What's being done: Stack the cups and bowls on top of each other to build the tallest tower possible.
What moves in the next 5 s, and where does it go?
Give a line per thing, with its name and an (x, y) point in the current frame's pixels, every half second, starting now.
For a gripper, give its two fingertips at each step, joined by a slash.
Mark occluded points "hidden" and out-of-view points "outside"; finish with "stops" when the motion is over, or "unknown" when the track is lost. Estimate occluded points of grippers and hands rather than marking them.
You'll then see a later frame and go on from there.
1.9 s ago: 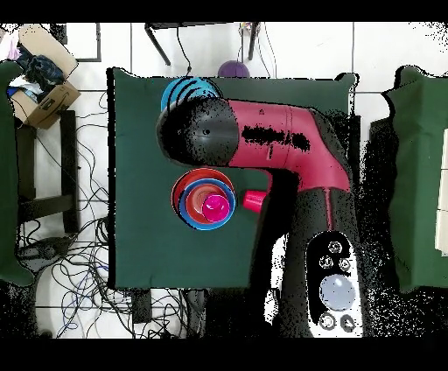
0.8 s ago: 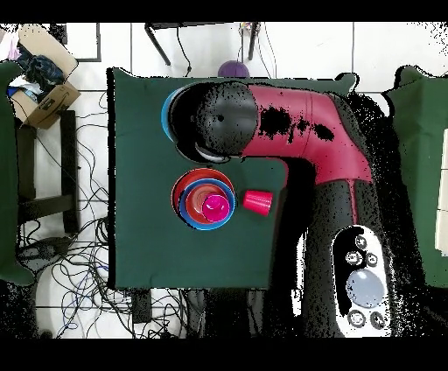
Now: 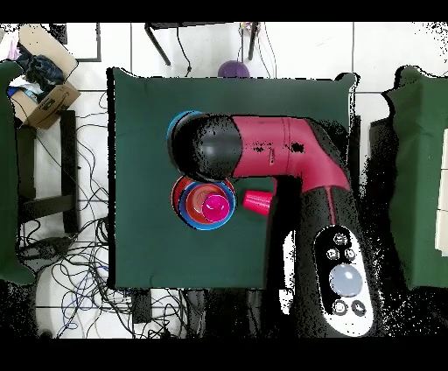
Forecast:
light blue plastic bowl: (195, 139) (191, 168) (184, 184) (175, 189) (168, 187) (174, 187) (195, 187) (212, 188) (215, 191) (206, 196) (197, 204)
gripper: (223, 145)/(223, 145) (217, 173)/(217, 173) (213, 191)/(213, 191) (202, 192)/(202, 192) (194, 190)/(194, 190) (200, 189)/(200, 189) (220, 189)/(220, 189) (238, 190)/(238, 190) (238, 191)/(238, 191) (229, 195)/(229, 195) (220, 203)/(220, 203)

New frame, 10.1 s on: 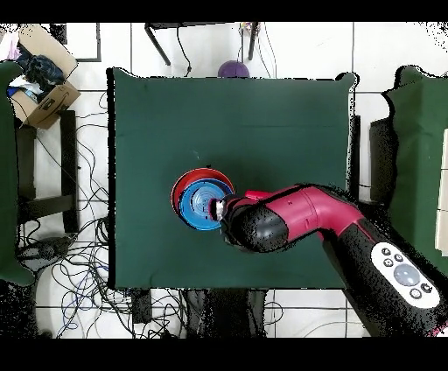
light blue plastic bowl: (204, 204) (209, 202) (211, 202) (210, 203) (208, 206) (207, 209) (205, 215) (206, 218) (210, 219) stops
gripper: (224, 199)/(224, 199) (228, 197)/(228, 197) (230, 197)/(230, 197) (229, 198)/(229, 198) (228, 200)/(228, 200) (226, 205)/(226, 205) (225, 209)/(225, 209) (226, 212)/(226, 212) (230, 212)/(230, 212) stops

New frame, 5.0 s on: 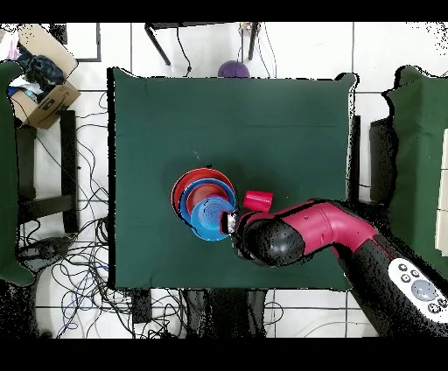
light blue plastic bowl: (212, 219) (209, 218) (202, 219) (199, 220) (200, 219) (202, 218) (202, 216) (204, 214) (205, 212) (208, 211) (216, 216)
gripper: (232, 212)/(232, 212) (230, 212)/(230, 212) (223, 212)/(223, 212) (221, 212)/(221, 212) (222, 212)/(222, 212) (223, 211)/(223, 211) (224, 210)/(224, 210) (225, 207)/(225, 207) (226, 206)/(226, 206) (228, 202)/(229, 202) (222, 201)/(236, 200)

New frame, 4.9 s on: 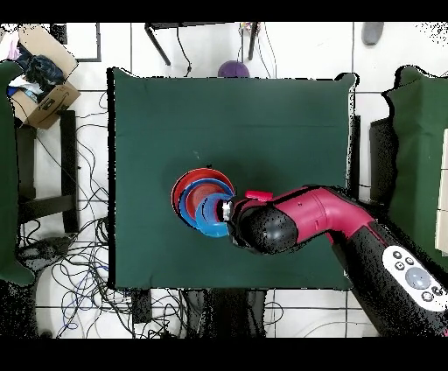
light blue plastic bowl: (216, 215) (219, 220) (219, 220) (217, 220) (211, 220) (203, 220) (201, 220) (204, 219) (207, 219) (210, 217) (211, 216)
gripper: (222, 201)/(236, 200) (222, 201)/(236, 200) (222, 201)/(236, 200) (220, 201)/(235, 200) (213, 200)/(228, 198) (204, 200)/(219, 197) (204, 200)/(219, 197) (206, 199)/(221, 197) (210, 199)/(225, 197) (213, 197)/(228, 196) (214, 197)/(229, 195)

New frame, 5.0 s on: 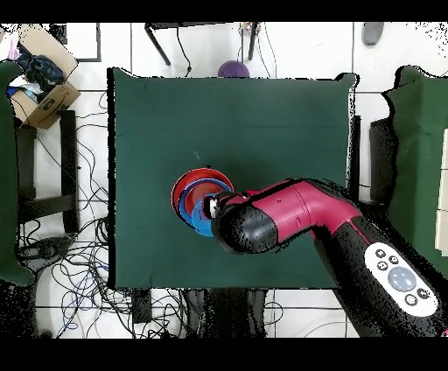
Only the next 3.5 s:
light blue plastic bowl: (211, 216) (210, 216) (208, 216) (206, 216) (236, 236) (236, 238) (237, 228) (237, 227)
gripper: (213, 197)/(229, 195) (212, 197)/(227, 195) (209, 197)/(225, 195) (209, 199)/(225, 198) (204, 192)/(220, 190) (198, 183)/(215, 181) stops

